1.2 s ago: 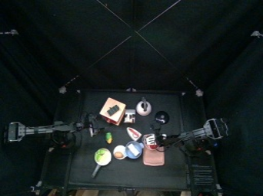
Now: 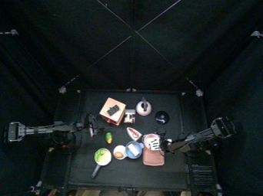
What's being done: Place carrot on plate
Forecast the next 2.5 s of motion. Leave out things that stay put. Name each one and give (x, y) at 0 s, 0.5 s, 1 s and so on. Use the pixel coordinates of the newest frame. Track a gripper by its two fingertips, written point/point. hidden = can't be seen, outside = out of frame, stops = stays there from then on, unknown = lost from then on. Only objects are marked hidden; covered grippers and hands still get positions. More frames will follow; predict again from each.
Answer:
white slotted spatula: (160, 143) (158, 152) (157, 158) stops
robot's right gripper: (150, 144)/(157, 143) (150, 156)/(157, 154) (148, 158)/(156, 156) stops

